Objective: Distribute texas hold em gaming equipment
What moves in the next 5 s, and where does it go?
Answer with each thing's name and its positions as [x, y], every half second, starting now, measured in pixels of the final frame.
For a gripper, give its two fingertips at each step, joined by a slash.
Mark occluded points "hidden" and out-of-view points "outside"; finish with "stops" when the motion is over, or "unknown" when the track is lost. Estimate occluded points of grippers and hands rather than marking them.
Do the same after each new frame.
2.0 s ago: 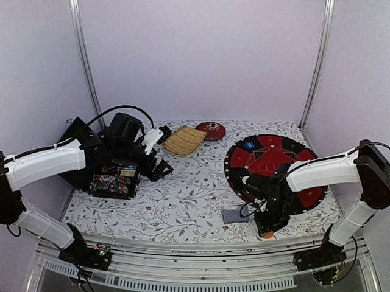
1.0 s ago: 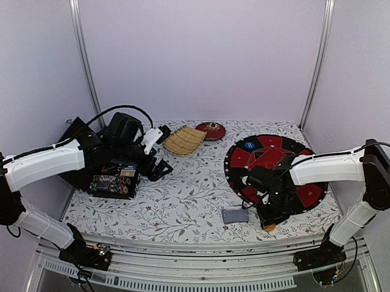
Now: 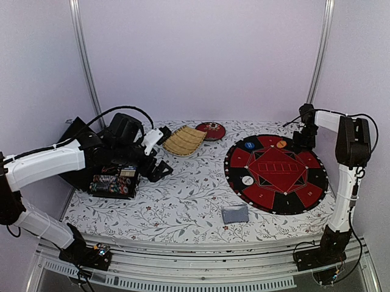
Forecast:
orange blind button: [281, 144] [272, 144] [268, 147] [268, 147] [269, 148] [270, 148] hidden hidden hidden [293, 144] [293, 144]
robot's left gripper: [157, 155]/[172, 172] [158, 158]/[173, 175] [158, 158]/[173, 175] [158, 159]/[173, 175] [158, 159]/[172, 175] [157, 159]/[172, 175] [157, 159]/[172, 176] [157, 159]/[172, 176] [140, 153]/[157, 163] [114, 168]/[131, 168] [117, 176]/[128, 176]
robot's right gripper: [294, 149]/[302, 150] [286, 145]/[294, 147] [257, 138]/[271, 138] [261, 145]/[272, 144] [265, 150]/[275, 148] [266, 149]/[274, 148] [288, 147]/[295, 147] [289, 147]/[297, 148] [287, 123]/[298, 123] [250, 146]/[267, 139] [252, 147]/[269, 140]

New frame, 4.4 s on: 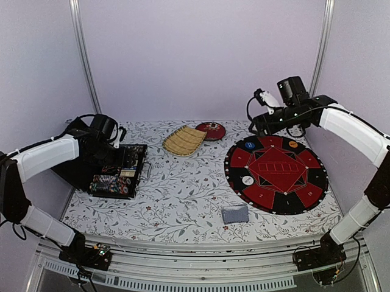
robot's left gripper: [118, 162]/[135, 162] [117, 176]/[128, 175] [120, 176]/[131, 176] [122, 176]/[135, 178] [121, 175]/[137, 178] [122, 179]/[135, 181] [122, 179]/[135, 180] [120, 175]/[133, 175] [121, 178]/[134, 178] [121, 178]/[132, 178] [122, 178]/[131, 178]
robot's right gripper: [251, 129]/[267, 123] [252, 147]/[270, 140] [251, 150]/[268, 142] [249, 152]/[266, 145] [248, 153]/[264, 146] [247, 155]/[264, 147] [247, 156]/[264, 148] [248, 158]/[264, 150] stops

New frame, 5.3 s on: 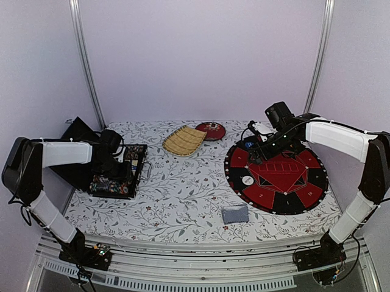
robot's right gripper: [248, 160]/[264, 153] [248, 161]/[264, 153] [248, 161]/[264, 153] [248, 161]/[264, 153] [248, 161]/[263, 154] [247, 162]/[262, 155] [246, 164]/[261, 156] [245, 166]/[260, 159] stops

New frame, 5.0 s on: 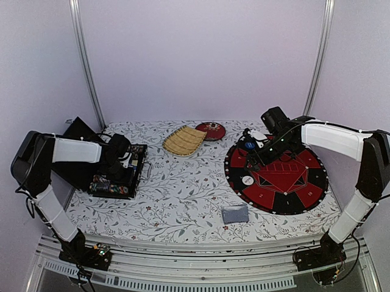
small stack of poker chips: hidden hidden [169, 147] [184, 149] [181, 149] [180, 147] [181, 145] [198, 144] [223, 144] [242, 144] [245, 145]
robot's left gripper: [124, 183]/[132, 184] [124, 171]/[130, 172] [179, 158]/[182, 156] [193, 159]/[194, 157] [193, 158]/[194, 156] [192, 157]/[194, 154] [192, 156]/[194, 151] [177, 154]/[185, 148] [156, 150]/[167, 145] [151, 152]/[164, 148] [141, 140]/[158, 139]
robot's right gripper: [245, 168]/[259, 160] [245, 169]/[259, 161] [214, 155]/[224, 132] [187, 167]/[187, 145] [184, 163]/[183, 149] [184, 162]/[184, 149] [187, 165]/[188, 152] [196, 161]/[198, 149] [221, 157]/[224, 147] [238, 154]/[243, 146] [241, 152]/[246, 145]

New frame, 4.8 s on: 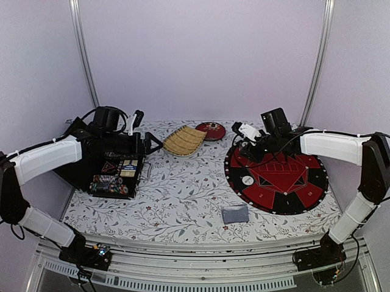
small stack of poker chips: [244, 145] [246, 146] [251, 144] [255, 143] hidden hidden hidden hidden hidden hidden hidden
robot's left gripper: [146, 148]/[162, 146] [131, 139]/[151, 139] [128, 132]/[148, 134] stops
robot's right gripper: [240, 153]/[245, 146] [242, 154]/[247, 147] [247, 151]/[252, 145] [250, 149]/[256, 143] [255, 144]/[261, 140] [258, 143]/[265, 140] [272, 149]/[279, 146] [265, 142]/[271, 140] [256, 146]/[262, 143] stops

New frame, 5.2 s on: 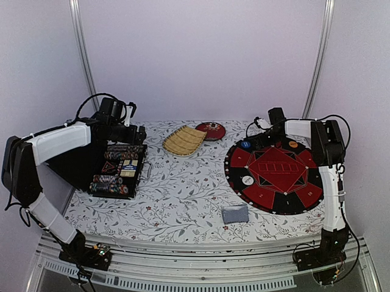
robot's left gripper: [125, 133]/[145, 136] [125, 133]/[145, 137] [113, 167]/[127, 167] [109, 186]/[124, 185] [115, 185]/[127, 184] [119, 185]/[132, 185] [120, 184]/[136, 185] [117, 186]/[133, 185] [120, 188]/[131, 188] stops
robot's right gripper: [252, 146]/[266, 140] [254, 119]/[269, 112] [253, 112]/[266, 101] [248, 120]/[262, 108] [248, 122]/[262, 109] [248, 123]/[261, 110] [247, 125]/[260, 112] [247, 128]/[259, 115] stops

